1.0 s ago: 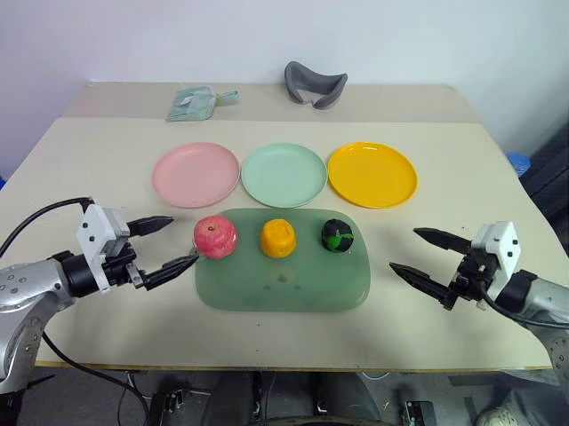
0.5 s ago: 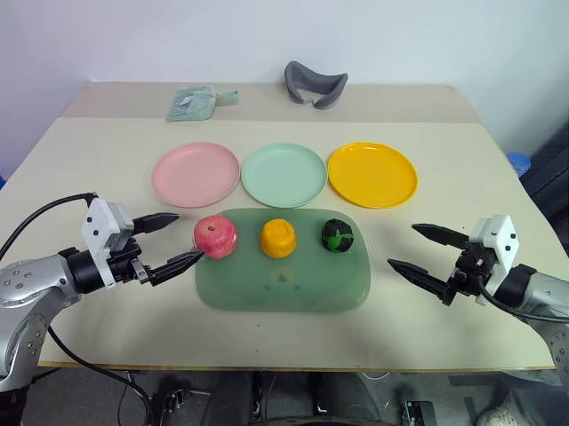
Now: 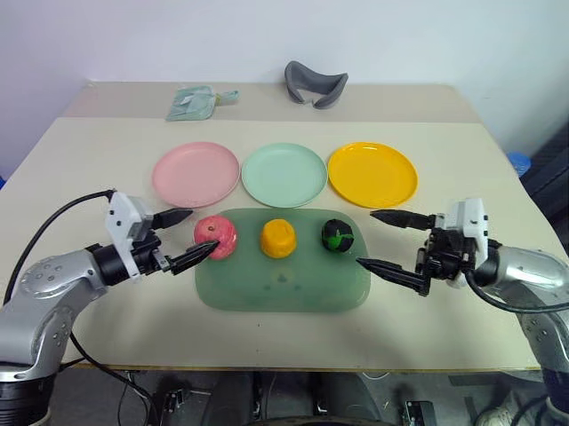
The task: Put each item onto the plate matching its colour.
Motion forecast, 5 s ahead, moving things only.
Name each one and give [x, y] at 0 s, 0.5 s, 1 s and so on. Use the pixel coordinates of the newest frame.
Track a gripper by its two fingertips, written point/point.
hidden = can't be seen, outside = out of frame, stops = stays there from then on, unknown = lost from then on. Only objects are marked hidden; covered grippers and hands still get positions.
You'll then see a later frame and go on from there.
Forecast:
pink-red apple: [215, 237] [215, 237] [215, 237] [215, 236] [207, 208] [193, 166] [190, 167] [187, 167] stops
yellow-orange fruit: [277, 239] [277, 239] [277, 239] [277, 239] [279, 238] [282, 237] [277, 238] [276, 238] [276, 238] [275, 240] [348, 164]
left gripper: [194, 210]/[220, 241] [204, 213]/[234, 237] [207, 216]/[236, 239] [206, 218]/[235, 240] [195, 194]/[226, 206] [178, 157]/[210, 157] [213, 208]/[241, 229] [196, 241]/[212, 280] [189, 248]/[203, 290] [196, 243]/[212, 288] [210, 223]/[231, 264]
right gripper: [369, 213]/[356, 259] [338, 224]/[337, 277] [336, 213]/[329, 264] [332, 207]/[324, 256] [332, 199]/[321, 248] [332, 190]/[319, 237] [332, 195]/[317, 239] [298, 199]/[278, 235] [284, 215]/[270, 253] [277, 221]/[265, 248] [356, 151]/[336, 167]

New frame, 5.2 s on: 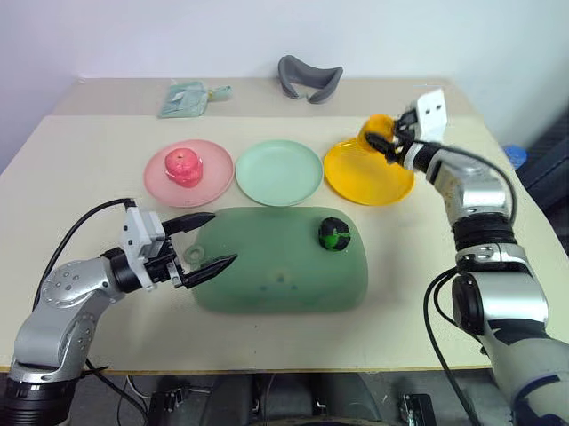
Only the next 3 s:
yellow-orange fruit: [377, 133] [372, 158] [374, 160] [375, 161] stops
dark mangosteen with green top: [334, 234] [328, 233] [331, 233] [327, 225] [322, 215] [303, 175] [304, 168]
left gripper: [216, 215]/[238, 255] [219, 215]/[242, 254] [219, 233]/[232, 280] [216, 233]/[230, 279] [212, 228]/[230, 270] [196, 192]/[231, 215] [186, 202]/[222, 223]
right gripper: [388, 122]/[365, 135] [380, 134]/[353, 148] [360, 182]/[336, 208] [341, 200]/[323, 223] [324, 208]/[312, 223] [306, 168]/[289, 184] [336, 179]/[316, 204]

